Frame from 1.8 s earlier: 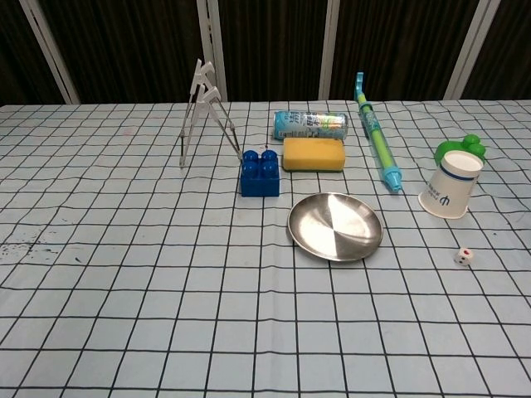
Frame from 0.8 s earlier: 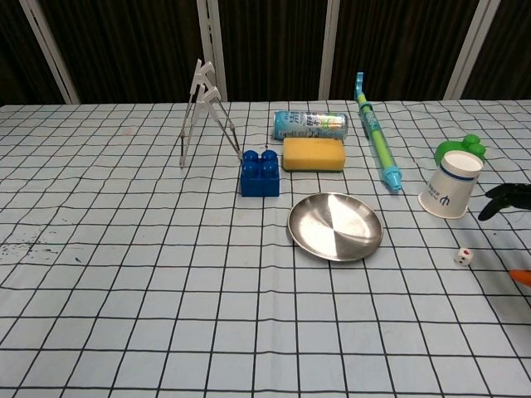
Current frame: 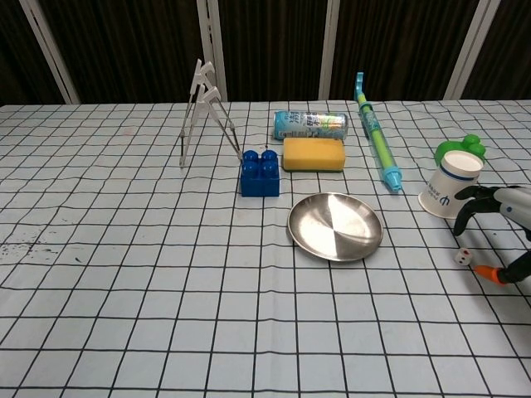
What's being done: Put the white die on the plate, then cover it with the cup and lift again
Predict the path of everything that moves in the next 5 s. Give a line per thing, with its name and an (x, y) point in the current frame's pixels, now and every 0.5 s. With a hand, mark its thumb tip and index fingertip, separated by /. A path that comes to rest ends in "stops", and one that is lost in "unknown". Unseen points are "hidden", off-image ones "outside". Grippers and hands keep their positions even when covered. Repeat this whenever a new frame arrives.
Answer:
white die: (464, 256) (464, 256) (464, 256) (464, 257) (465, 255) (443, 241) (387, 221) (341, 226) (330, 227) stops
five-fingered robot hand: (476, 269)/(456, 233) (473, 270)/(458, 241) (471, 269)/(459, 244) (468, 267)/(459, 246) (466, 262)/(461, 244) (443, 250)/(438, 231) (388, 231)/(382, 211) (341, 234)/(337, 218) (335, 238)/(308, 174) (411, 194)/(384, 121) (468, 169)/(445, 104)

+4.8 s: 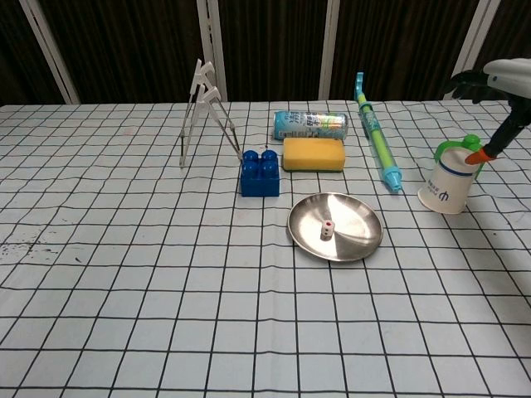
white paper cup: (450, 181) (450, 181) (450, 181) (450, 181) (451, 181) (454, 182) (451, 174) (406, 170) (353, 187) (338, 203) (336, 210)
five-fingered robot hand: (467, 161)/(445, 90) (470, 182)/(446, 124) (462, 186)/(441, 138) (457, 177)/(446, 147) (460, 174)/(448, 145) (463, 176)/(453, 148) (460, 167)/(451, 139) (416, 164)/(402, 133) (361, 183)/(343, 151) (343, 200)/(326, 169) (339, 208)/(323, 177)

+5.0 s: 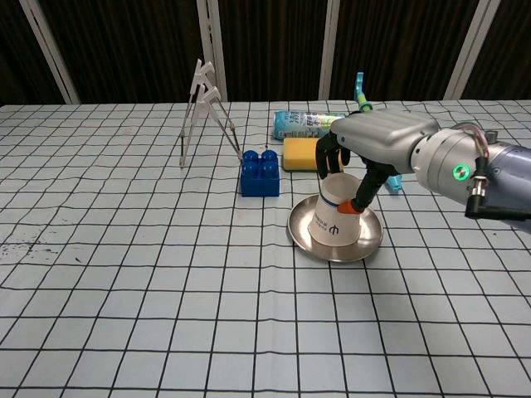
white paper cup: (336, 210) (339, 209) (345, 210) (345, 210) (342, 209) (341, 201) (374, 203) (342, 219) (347, 206) (361, 215) (338, 221)
round metal plate: (335, 227) (336, 227) (338, 227) (338, 227) (337, 227) (335, 221) (358, 216) (353, 233) (348, 230) (357, 232) (357, 240)
five-fingered robot hand: (339, 208)/(323, 177) (343, 207)/(327, 177) (349, 210)/(333, 178) (347, 213)/(331, 182) (340, 215)/(324, 187) (336, 211)/(322, 183) (371, 212)/(357, 185) (339, 227)/(324, 200) (342, 216)/(330, 190) (355, 226)/(342, 200) (332, 232)/(319, 204)

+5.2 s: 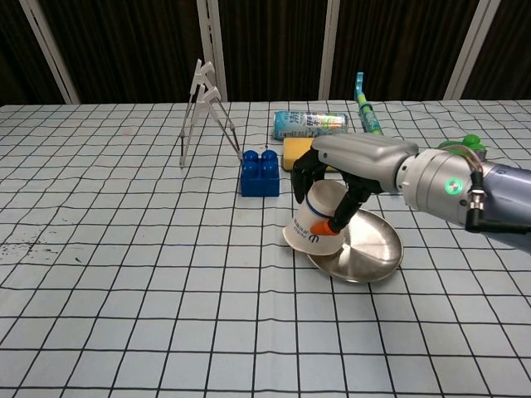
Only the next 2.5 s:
white paper cup: (318, 219) (346, 171) (410, 143) (431, 158) (441, 180) (447, 182)
five-fingered robot hand: (312, 229)/(300, 201) (340, 180)/(330, 155) (403, 151)/(394, 128) (424, 167)/(415, 144) (435, 189)/(423, 164) (455, 194)/(415, 126)

